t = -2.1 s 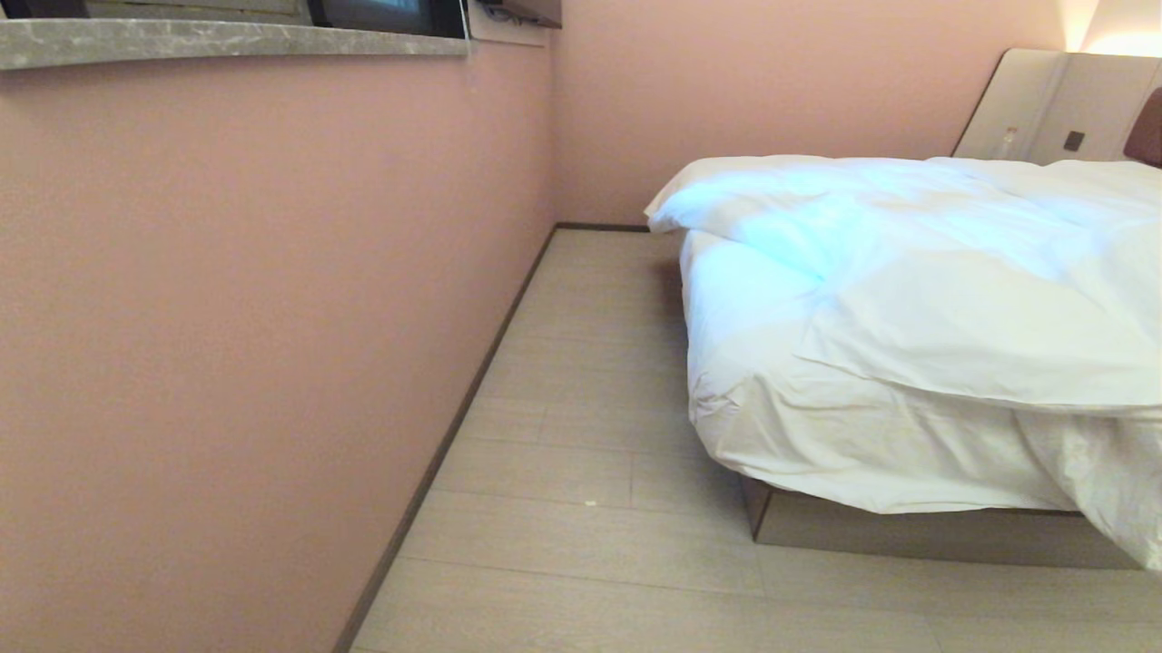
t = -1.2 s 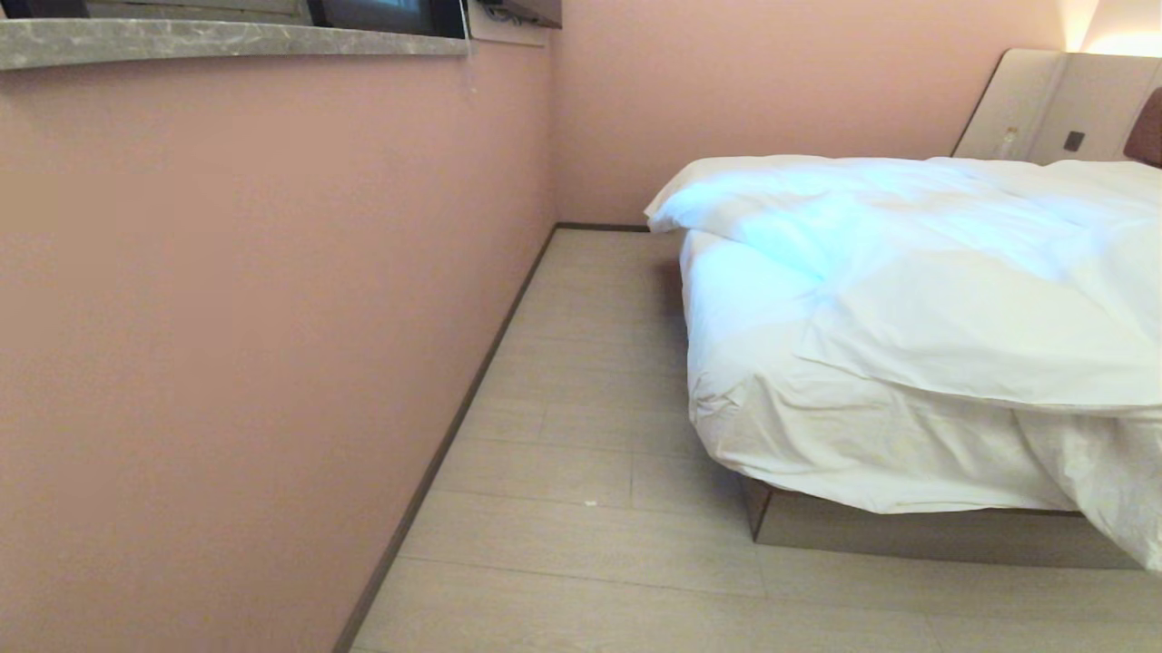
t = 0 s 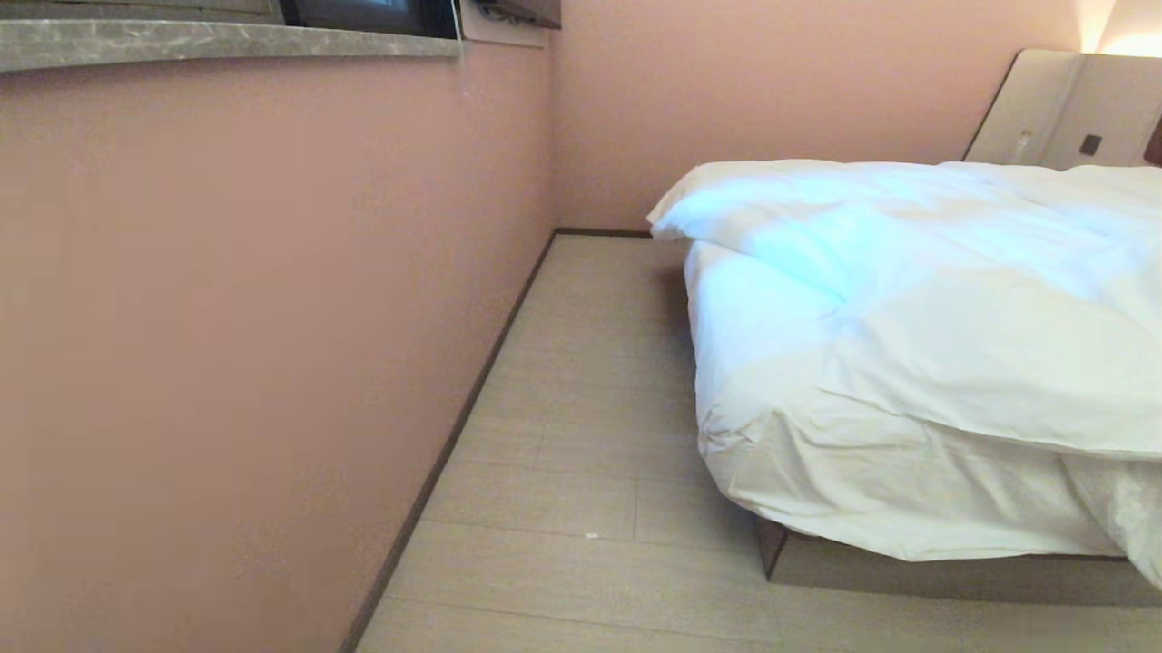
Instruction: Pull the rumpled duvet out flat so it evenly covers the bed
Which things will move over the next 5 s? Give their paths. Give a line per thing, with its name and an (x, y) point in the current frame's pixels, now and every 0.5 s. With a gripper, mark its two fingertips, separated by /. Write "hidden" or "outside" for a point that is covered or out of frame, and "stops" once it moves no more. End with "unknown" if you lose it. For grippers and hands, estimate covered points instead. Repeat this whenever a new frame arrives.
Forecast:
white duvet: (982, 303) (992, 315) (993, 317) (985, 317) (963, 322) (939, 329) (915, 336) (890, 341) stops

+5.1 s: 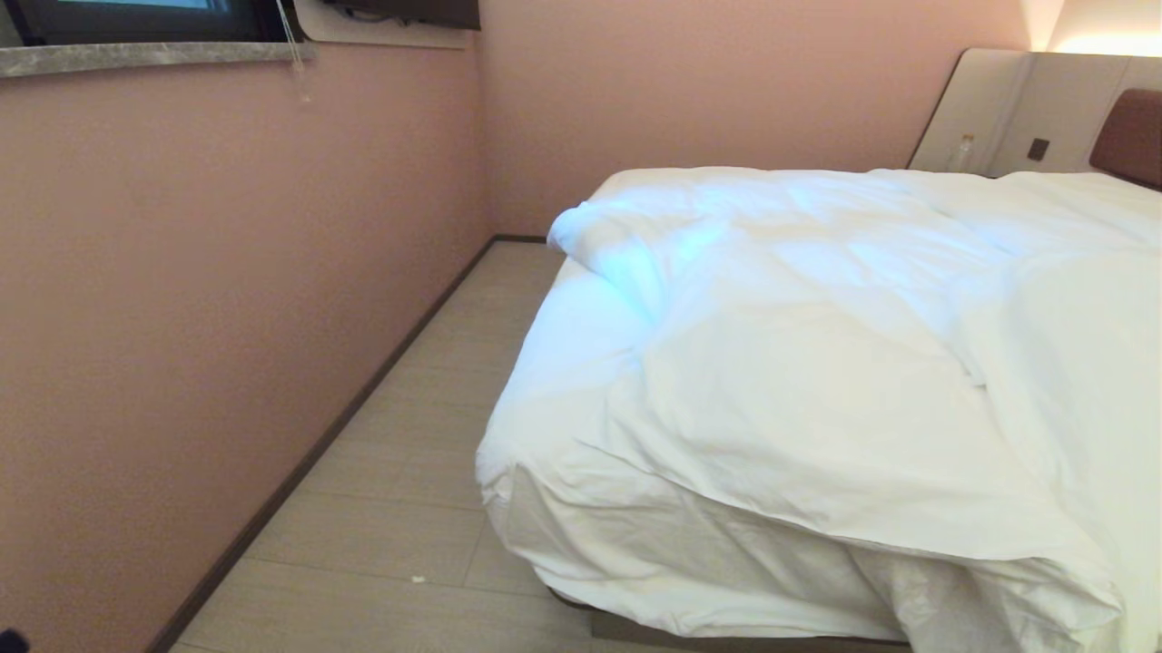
robot's left gripper: (25, 620)/(26, 622) (330, 368)/(331, 366) (486, 348)/(487, 346) (552, 376)/(553, 375) (563, 396)/(565, 395) (570, 403)/(571, 402) (581, 405)/(593, 399) (590, 418)/(626, 385) (587, 430)/(628, 384) (594, 420)/(640, 371) (613, 428)/(668, 388)

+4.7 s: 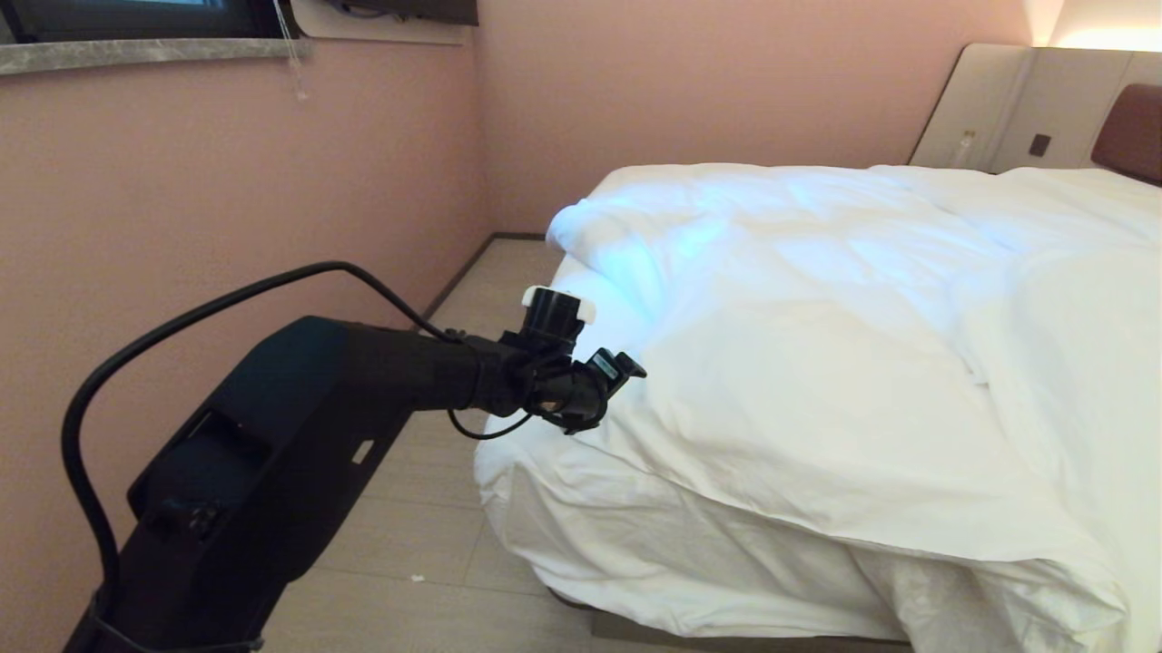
robot's left gripper: (602, 418)/(649, 370) (614, 428)/(670, 391) (603, 416)/(659, 389) (601, 415)/(658, 392) (604, 423)/(662, 409) (595, 413)/(657, 411) (567, 379)/(614, 419) (587, 376)/(631, 419) (615, 393)/(655, 440) (625, 404)/(665, 452) (633, 415)/(656, 443)

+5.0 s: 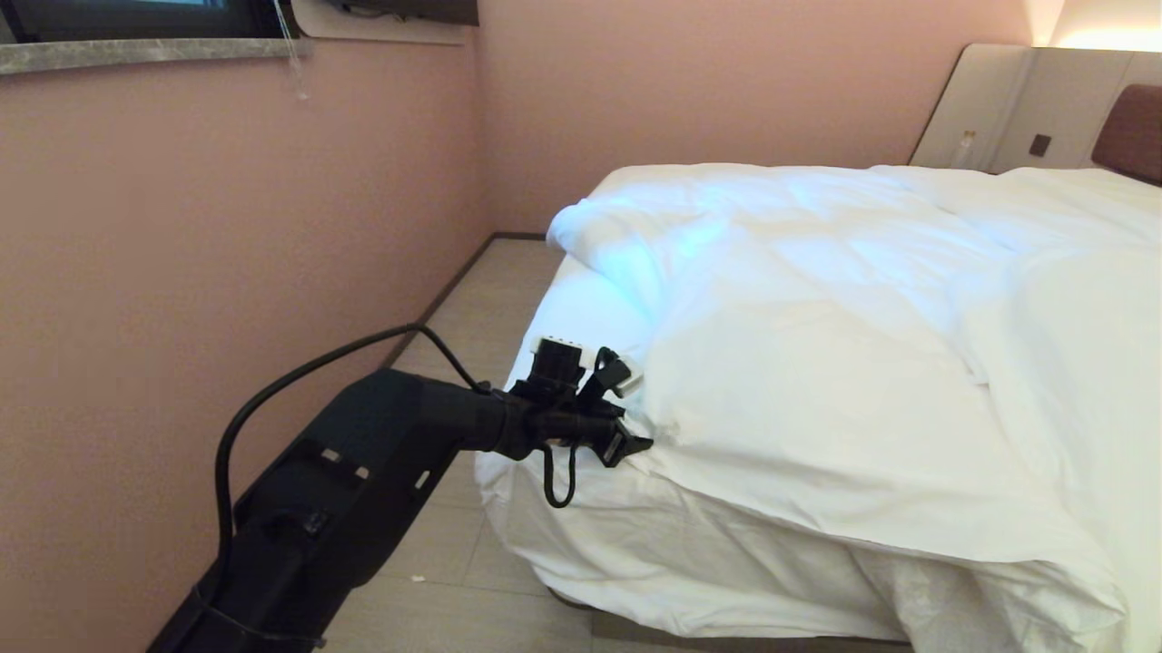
white duvet: (890, 345) (890, 345) (888, 346) (877, 359) (855, 377) (831, 394) (806, 410) (796, 415) (786, 421) (781, 423) (777, 424)
robot's left gripper: (633, 415)/(656, 443) (643, 427)/(644, 429) (623, 410)/(624, 411) (572, 381)/(573, 382) (486, 336)/(487, 337) (370, 363)/(372, 365) (267, 441)/(270, 443) (200, 491)/(203, 494) (198, 505)/(201, 508) (141, 559)/(144, 562) (130, 564)/(133, 567)

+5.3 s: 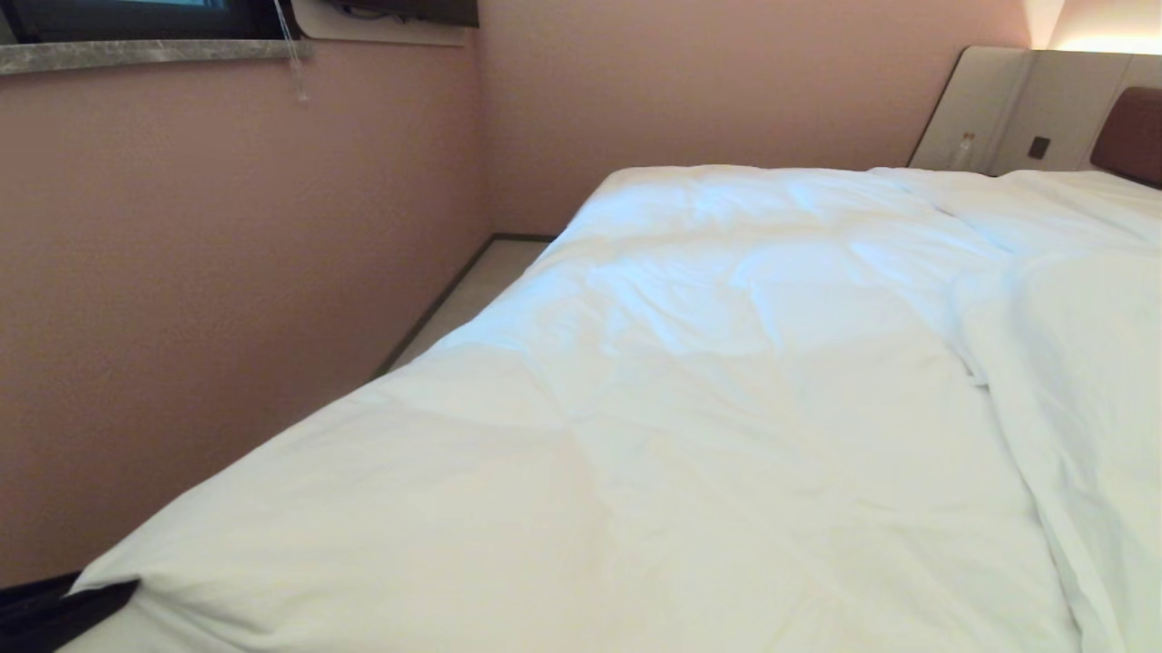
white duvet: (777, 424) (797, 419) (817, 414) stops
robot's left gripper: (128, 564)/(131, 567) (102, 538)/(155, 593) (80, 515)/(171, 605) (73, 507)/(178, 610) (75, 509)/(147, 568) outside outside outside outside outside outside

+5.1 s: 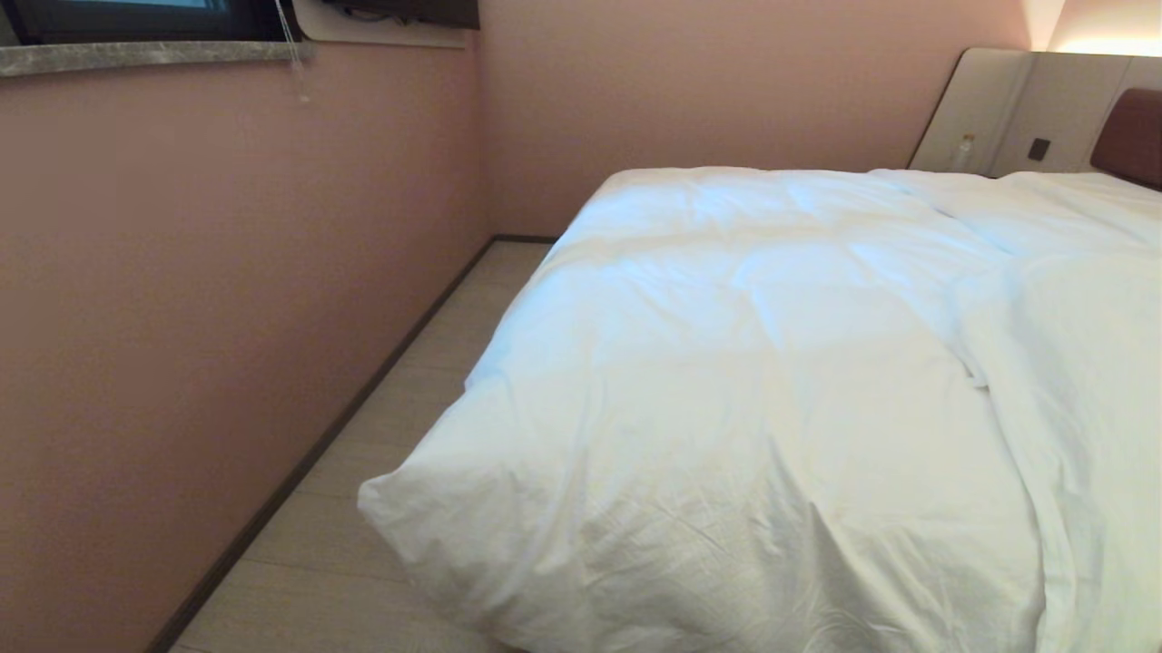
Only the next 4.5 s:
white duvet: (817, 415) (817, 415) (817, 415) (810, 416) (788, 417) (766, 419) (728, 417) (689, 415) (646, 414) (638, 414)

